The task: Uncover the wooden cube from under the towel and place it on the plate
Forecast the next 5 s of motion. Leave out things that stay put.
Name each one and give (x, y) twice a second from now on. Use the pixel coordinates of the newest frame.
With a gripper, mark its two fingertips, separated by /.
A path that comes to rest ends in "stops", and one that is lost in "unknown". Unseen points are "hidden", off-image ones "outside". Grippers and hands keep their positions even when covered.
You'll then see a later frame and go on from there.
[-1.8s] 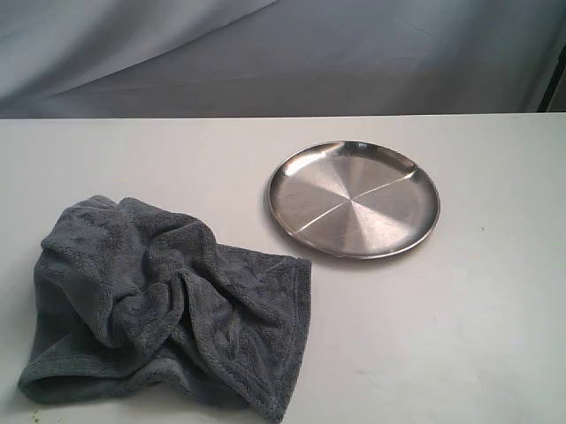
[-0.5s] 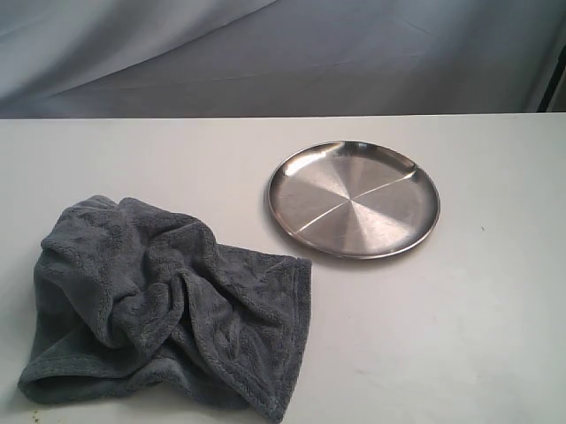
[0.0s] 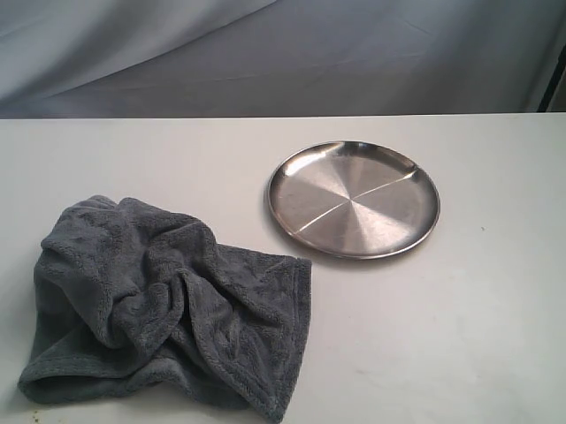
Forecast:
robot's left gripper: outside outside outside outside outside outside outside outside outside (23, 102)/(23, 102) (58, 200)/(58, 200)

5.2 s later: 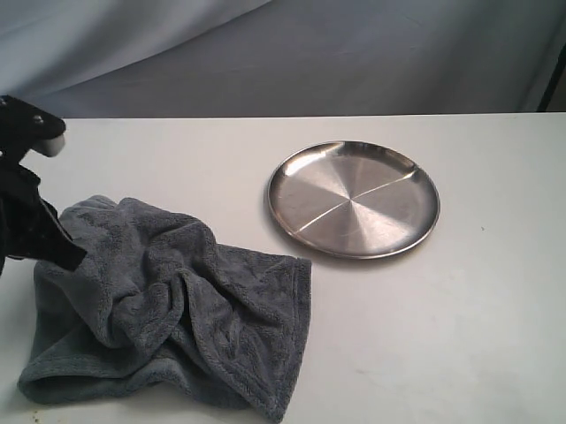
grey towel: (164, 306) (164, 306) (164, 306) (164, 306) (164, 306) (164, 306) (165, 306) (165, 307) (164, 306) (138, 297) (124, 284)
robot's left gripper: (71, 239)/(71, 239) (172, 210)/(172, 210) (143, 123)/(143, 124) (40, 170)/(40, 171) (121, 233)/(122, 233) (114, 199)/(156, 238) (30, 203)/(83, 215) (72, 228)/(99, 228) (79, 218)/(81, 218) (62, 138)/(64, 139) (111, 148)/(113, 148)

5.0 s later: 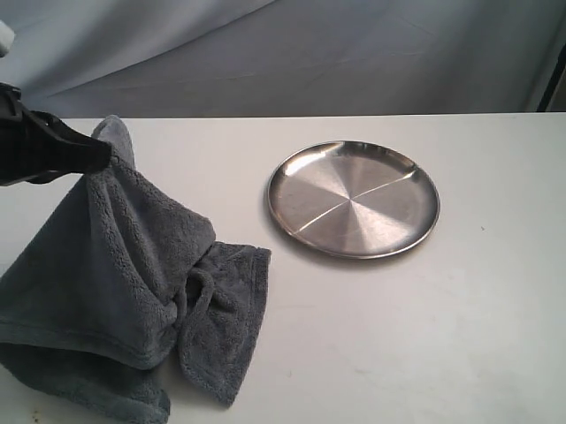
grey towel: (124, 284) (121, 264) (118, 244) (113, 227) (109, 210) (95, 196) (70, 194) (46, 193) (38, 188) (71, 158) (99, 162)
wooden cube: hidden hidden hidden (133, 290) (133, 296) (139, 300) (150, 310) (161, 319) (167, 325) stops
robot's left gripper: (111, 148)/(113, 148) (77, 100)/(79, 101) (63, 80)/(66, 81) (41, 57)/(43, 58) (10, 13)/(13, 13) outside outside outside outside outside (65, 42)/(68, 43)

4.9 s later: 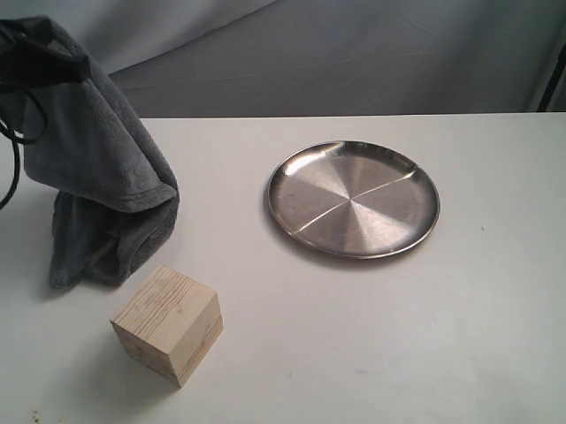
grey towel: (99, 159) (98, 175) (97, 191) (96, 204) stops
robot's left gripper: (52, 23)/(55, 23) (103, 116)/(105, 116) (108, 200)/(110, 201) (64, 204)/(102, 223) (21, 138)/(70, 160) (3, 114)/(57, 136) (20, 53)/(85, 87) outside/(31, 119) (27, 214)/(28, 214) (118, 274)/(118, 275) (122, 254)/(176, 290)

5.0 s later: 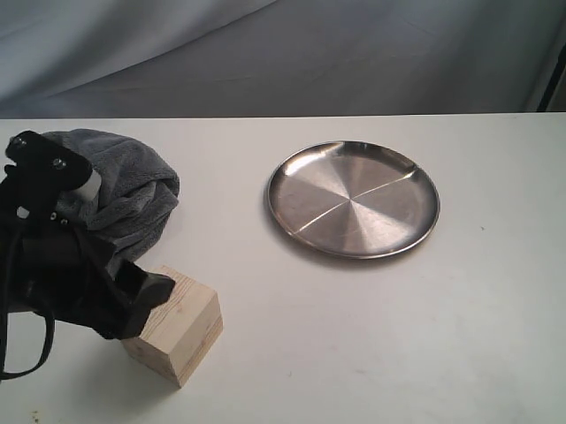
wooden cube: (167, 325) (167, 325) (167, 325) (167, 324) (167, 321) (173, 266) (191, 133) (239, 110) (294, 114) (339, 123) (341, 153)
robot's left gripper: (122, 254)/(176, 290) (121, 249)/(193, 298) (135, 268)/(202, 317) (149, 293)/(208, 344) (155, 295)/(206, 333) (163, 251)/(217, 286) (164, 106)/(230, 137) (219, 7)/(298, 49) (300, 24)/(367, 56) (320, 108)/(373, 139) (325, 140)/(374, 170)

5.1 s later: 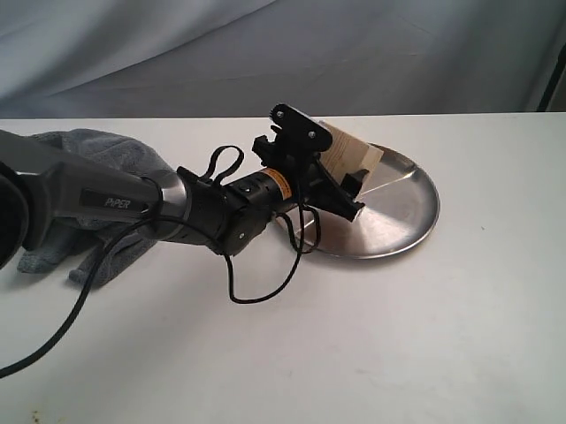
wooden cube: (341, 159) (335, 164) (333, 167) (332, 169) (334, 170) (337, 171) stops
robot's left gripper: (325, 145)/(373, 174) (311, 153)/(357, 180) (314, 141)/(361, 167) (317, 152)/(365, 175) (318, 158)/(365, 180) (321, 148)/(370, 169) (318, 147)/(372, 174) (319, 105)/(377, 135) (310, 41)/(359, 63) (236, 39)/(277, 57) (185, 152)/(186, 152)

